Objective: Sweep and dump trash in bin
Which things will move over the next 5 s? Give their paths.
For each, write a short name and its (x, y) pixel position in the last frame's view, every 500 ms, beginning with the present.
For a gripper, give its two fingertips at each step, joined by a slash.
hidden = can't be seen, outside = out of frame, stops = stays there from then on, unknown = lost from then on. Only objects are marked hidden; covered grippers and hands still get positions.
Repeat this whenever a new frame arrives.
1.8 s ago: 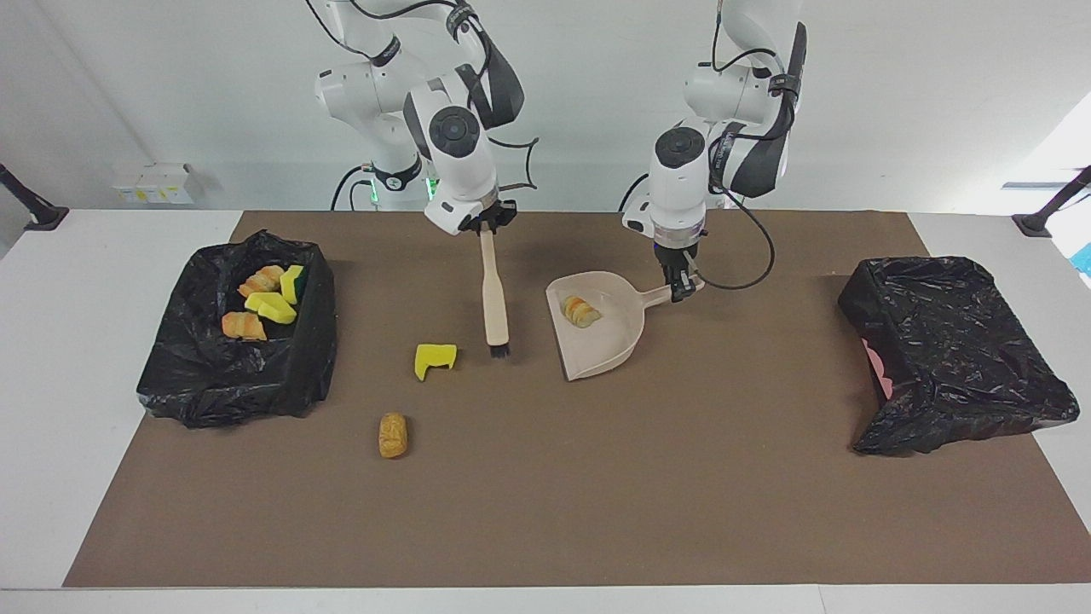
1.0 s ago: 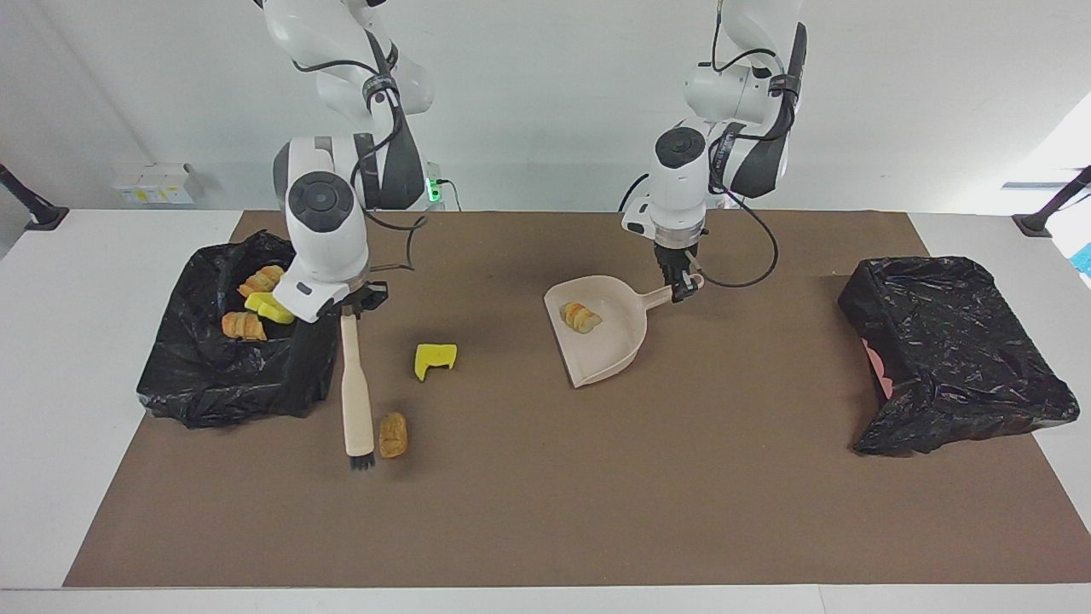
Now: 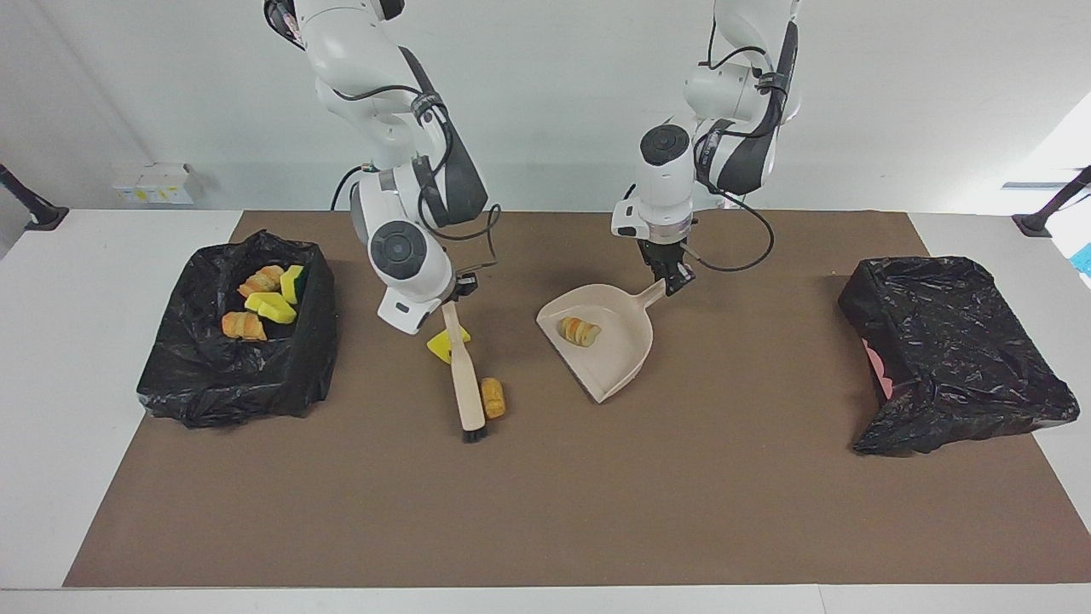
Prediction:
beige hand brush: (464, 375) (522, 330) (529, 299) (445, 315) (400, 330) (464, 308) (526, 279) (531, 266) (530, 249) (552, 224) (566, 238)
beige dustpan: (600, 336) (597, 333) (594, 329) (591, 327) (583, 317) (579, 313) (578, 312) (594, 326) (629, 341) (689, 345) (788, 326)
yellow sponge piece: (448, 343) (448, 343) (448, 343) (448, 343) (451, 342) (501, 331) (565, 304) (591, 312) (621, 328) (681, 330) (780, 313)
brown bread roll: (493, 397) (552, 358) (583, 333) (572, 332) (564, 320) (560, 317) (588, 320) (618, 338) (654, 355) (719, 361) (821, 347)
small striped croissant: (578, 331) (579, 321) (578, 312) (574, 308) (567, 297) (562, 294) (579, 298) (603, 312) (636, 326) (694, 330) (792, 316)
robot's left gripper: (660, 284)/(670, 294) (661, 284)/(671, 293) (661, 289)/(669, 299) (663, 293)/(670, 305) (656, 281)/(661, 293) (648, 275)/(654, 287) (648, 276)/(654, 287) (665, 292)/(671, 304) (703, 312)/(710, 324) (770, 314)/(778, 327) (880, 300)/(889, 314)
robot's right gripper: (442, 300)/(455, 297) (507, 265)/(519, 260) (498, 222)/(511, 216) (433, 240)/(447, 239) (399, 255)/(412, 256) (431, 246)/(443, 244) (505, 208)/(516, 204) (495, 201)/(506, 197) (514, 184)/(527, 181) (541, 163)/(553, 162) (558, 183)/(570, 182)

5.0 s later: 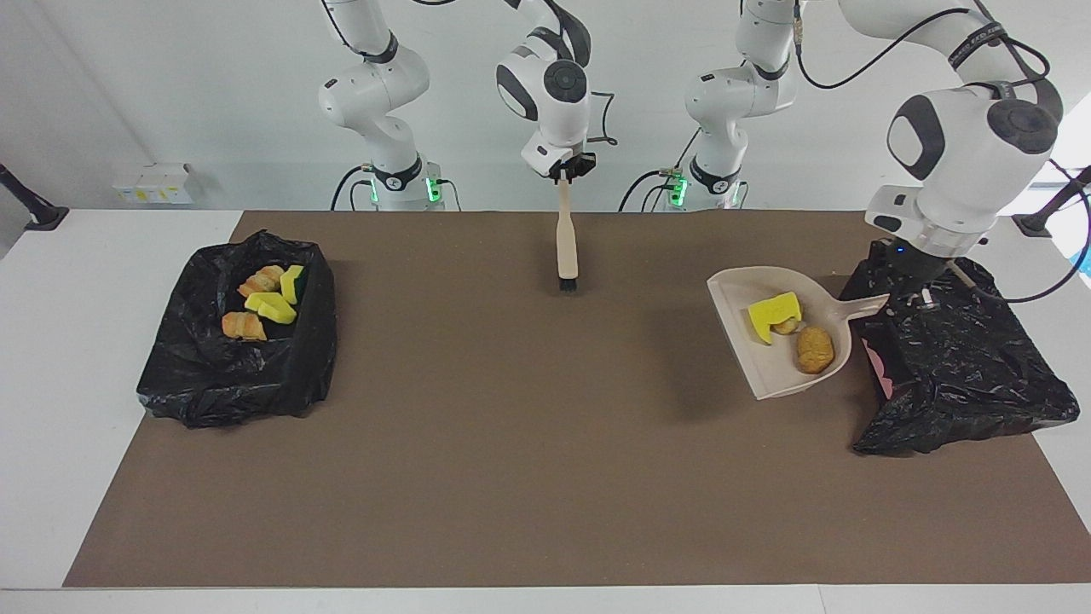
beige dustpan: (782, 327) (889, 309) (965, 304) (997, 308) (1031, 294) (1042, 282) (974, 296) (892, 312) (800, 329) (714, 330) (649, 334)
yellow sponge piece: (774, 314) (879, 297) (953, 292) (971, 303) (944, 312) (929, 316) hidden hidden (907, 322) stops
brown bread roll: (815, 348) (921, 331) (1002, 321) (1022, 327) (951, 347) (919, 355) hidden (919, 355) stops
small striped croissant: (786, 317) (891, 301) (966, 292) (992, 293) (961, 308) (946, 314) hidden hidden (931, 319) stops
robot's left gripper: (874, 300)/(884, 315) (986, 283)/(997, 298) (1077, 270)/(1088, 284) outside outside outside outside (984, 243)/(999, 256) (853, 249)/(870, 258) (728, 245)/(746, 248) (636, 253)/(653, 254)
robot's right gripper: (557, 182)/(568, 181) (561, 191)/(573, 191) (553, 191)/(590, 191) (503, 221)/(547, 226) (440, 249)/(485, 257) (372, 246)/(421, 256) (288, 198)/(346, 209) (246, 185)/(309, 199) (214, 181)/(273, 196) (231, 175)/(290, 188) (238, 172)/(297, 184)

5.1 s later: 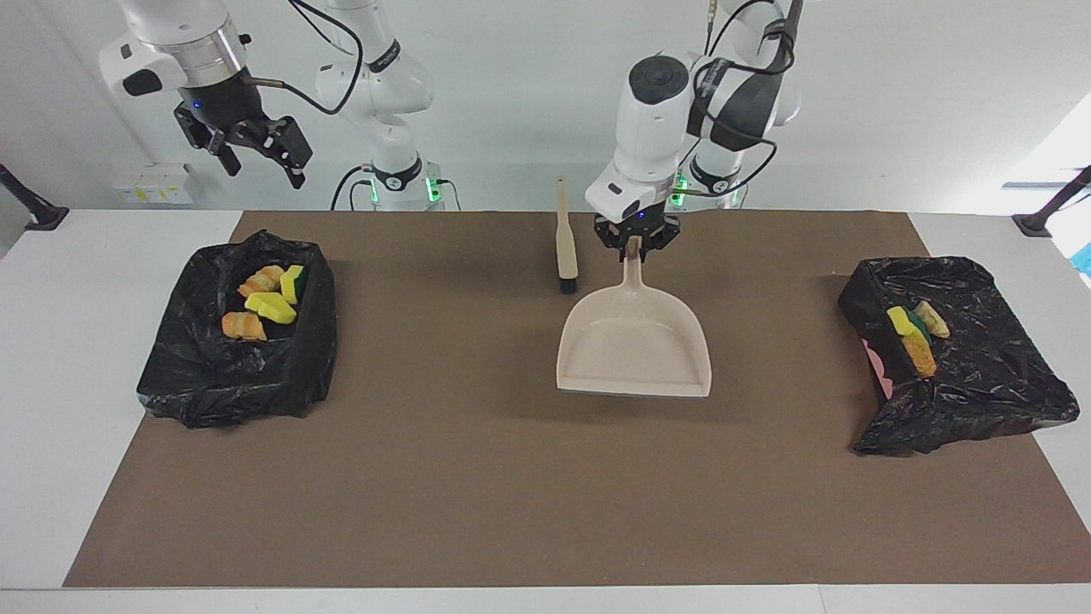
beige dustpan: (634, 336) (592, 374) (577, 390) stops
robot's left gripper: (614, 266)/(631, 266) (570, 305)/(586, 304) (560, 317)/(576, 316) (555, 320)/(597, 318) (596, 322)/(642, 316) (682, 334)/(731, 332) (767, 324)/(819, 326) (821, 295)/(876, 297) (837, 270)/(896, 271) (845, 254)/(905, 256) (844, 250)/(904, 254)

